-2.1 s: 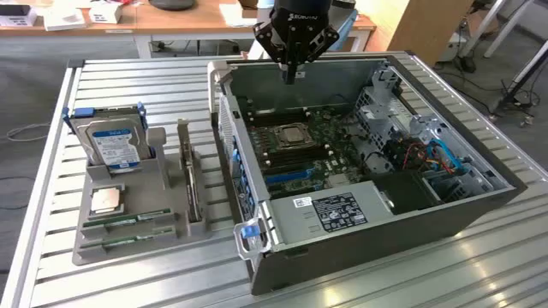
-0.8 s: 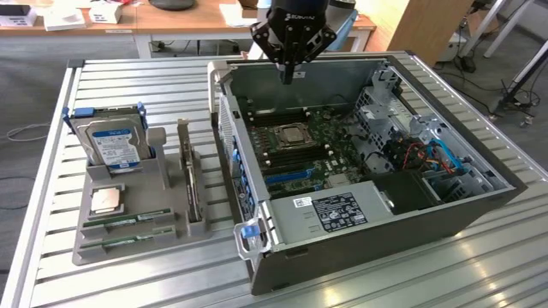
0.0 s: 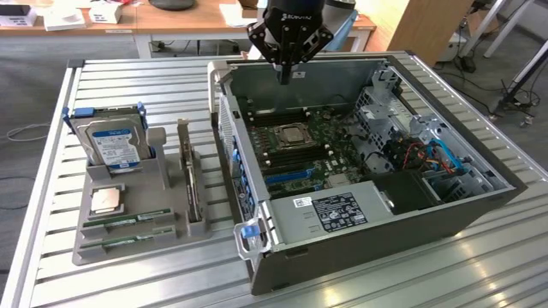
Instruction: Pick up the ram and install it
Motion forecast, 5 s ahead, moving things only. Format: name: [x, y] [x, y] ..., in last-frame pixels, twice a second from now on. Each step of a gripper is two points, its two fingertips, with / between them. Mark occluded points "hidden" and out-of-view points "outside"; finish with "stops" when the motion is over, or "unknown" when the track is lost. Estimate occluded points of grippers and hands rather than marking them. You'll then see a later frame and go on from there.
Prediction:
black robot gripper: [283, 85]/[287, 85] [280, 85]/[284, 85] [277, 85]/[281, 85] [274, 85]/[278, 85] [270, 86]/[274, 86] [267, 86]/[271, 86] [263, 86]/[268, 86] [259, 87]/[264, 87] [255, 87]/[259, 87] [250, 87]/[255, 87] [246, 88]/[251, 88]

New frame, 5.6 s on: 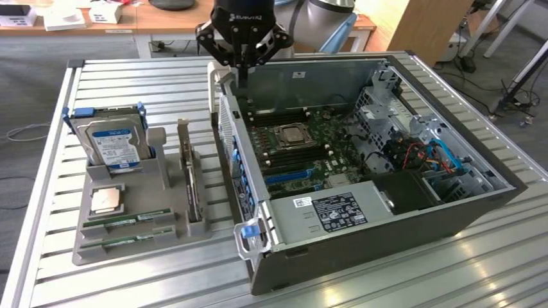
black robot gripper: [241, 88]/[246, 88] [236, 89]/[241, 89] [231, 89]/[236, 89] [227, 89]/[232, 89] [223, 90]/[228, 90] [218, 90]/[223, 90] [213, 91]/[218, 91] [207, 92]/[212, 92] [202, 92]/[207, 92] [197, 92]/[202, 92] [191, 93]/[197, 93]

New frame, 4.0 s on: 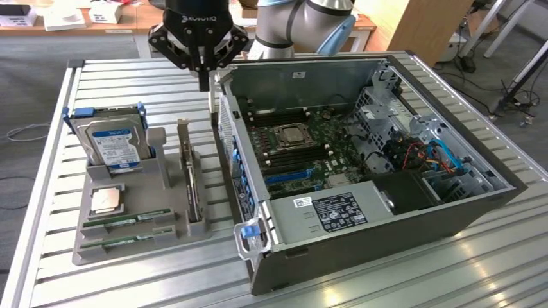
black robot gripper: [202, 92]/[207, 92] [197, 92]/[202, 92] [191, 93]/[197, 93] [187, 93]/[192, 93] [182, 94]/[187, 94] [176, 95]/[182, 95] [171, 95]/[177, 95] [166, 96]/[171, 96] [160, 96]/[166, 96] [154, 97]/[160, 97] [148, 98]/[154, 98]

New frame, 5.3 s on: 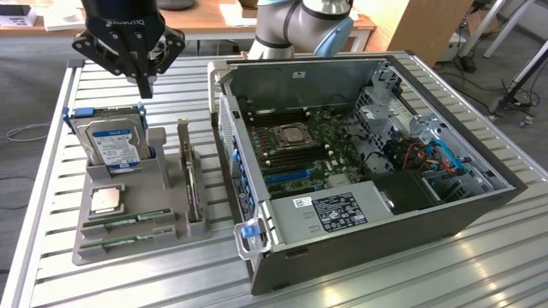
black robot gripper: [144, 98]/[150, 98] [138, 99]/[144, 99] [133, 100]/[139, 100] [128, 100]/[134, 100] [126, 101]/[132, 101] [125, 102]/[131, 102] [123, 102]/[129, 102] [122, 104]/[128, 103] [121, 106]/[127, 105] [120, 108]/[126, 107] [118, 110]/[124, 109]

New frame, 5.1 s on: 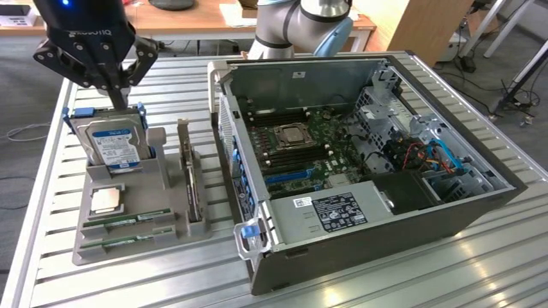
black robot gripper: [118, 110]/[124, 110] [117, 113]/[123, 112] [116, 115]/[122, 115] [115, 117]/[122, 116] [115, 118]/[122, 118] stops

